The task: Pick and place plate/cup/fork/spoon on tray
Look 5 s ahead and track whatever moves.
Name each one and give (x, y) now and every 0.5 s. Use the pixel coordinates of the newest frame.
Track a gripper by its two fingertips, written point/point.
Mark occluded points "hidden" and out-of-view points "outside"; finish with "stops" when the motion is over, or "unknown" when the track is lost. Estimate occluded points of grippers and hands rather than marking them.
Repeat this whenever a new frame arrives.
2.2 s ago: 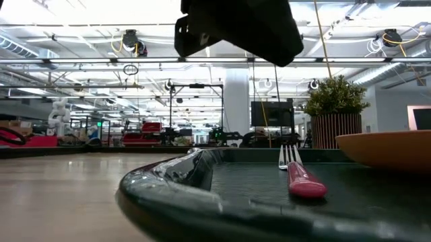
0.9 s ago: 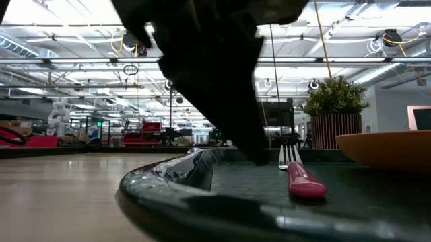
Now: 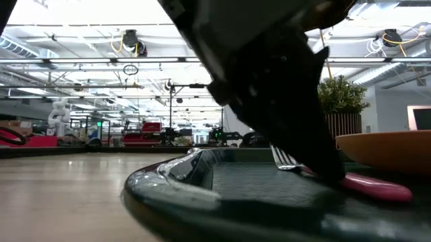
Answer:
fork with pink handle: (340, 178) (345, 177) (333, 177) (335, 177) (341, 177) (349, 177) (357, 178) stops
robot's left gripper: (336, 172)/(336, 172) (343, 163)/(343, 163) (320, 134)/(320, 134) (293, 162)/(293, 162) (306, 162)/(306, 162) (322, 159)/(322, 159) (315, 139)/(315, 139) (259, 102)/(261, 102) (229, 118)/(231, 118) (198, 127)/(207, 127) (192, 137)/(219, 136)

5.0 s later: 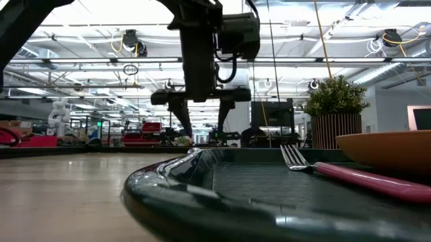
spoon with yellow handle: (201, 153) (201, 153) (201, 153) (201, 153) (202, 149) (209, 128) (221, 94) (262, 72) (290, 111) (291, 158) (289, 174)
robot's left gripper: (192, 137)/(219, 136) (191, 153)/(216, 154) (196, 157)/(210, 157) (202, 157)/(208, 157) (203, 156)/(207, 157) (211, 131)/(216, 131) (225, 102)/(232, 101) (226, 88)/(234, 85) (277, 133)/(286, 129) (270, 165)/(279, 161) (267, 166)/(276, 162)

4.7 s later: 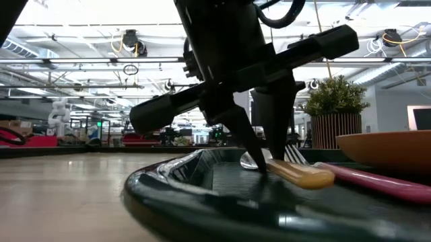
robot's left gripper: (268, 165)/(277, 161) (263, 168)/(279, 160) (248, 166)/(280, 153) (241, 77)/(266, 67) (225, 11)/(239, 8) (195, 50)/(204, 55) (186, 53)/(190, 54) (167, 32)/(167, 32) (162, 39)/(162, 38) (165, 42)/(165, 42) (171, 34)/(171, 34)
robot's right gripper: outside outside outside outside outside outside outside outside (288, 24)/(288, 24) (293, 43)/(293, 43) (312, 53)/(312, 53)

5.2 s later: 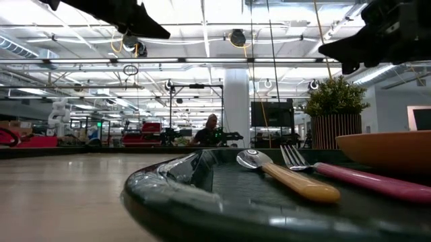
robot's left gripper: (171, 36)/(171, 35) (171, 35)/(171, 34) (171, 34)/(172, 33) (171, 34)/(172, 33) (172, 33)/(172, 32) (172, 33)/(172, 33) (172, 32)/(172, 31) (172, 32)/(172, 31) (172, 32)/(172, 32) (174, 29)/(174, 28) (163, 48)/(163, 47)
robot's right gripper: (317, 49)/(317, 49) (325, 37)/(325, 37) (326, 45)/(326, 45) (326, 50)/(326, 50) (325, 58)/(325, 58) (335, 52)/(335, 52) (335, 60)/(335, 60) (335, 69)/(335, 69) (334, 61)/(334, 61) stops

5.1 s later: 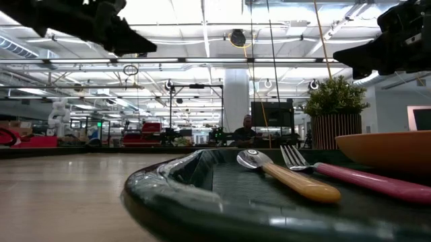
robot's left gripper: (159, 48)/(159, 47) (142, 54)/(141, 53) (136, 63)/(136, 62) (131, 76)/(131, 75) (125, 82)/(124, 82) (123, 71)/(122, 70) (118, 60)/(117, 59) (112, 61)/(111, 60) (110, 59)/(108, 57) (106, 54)/(104, 52) (104, 55)/(102, 54)

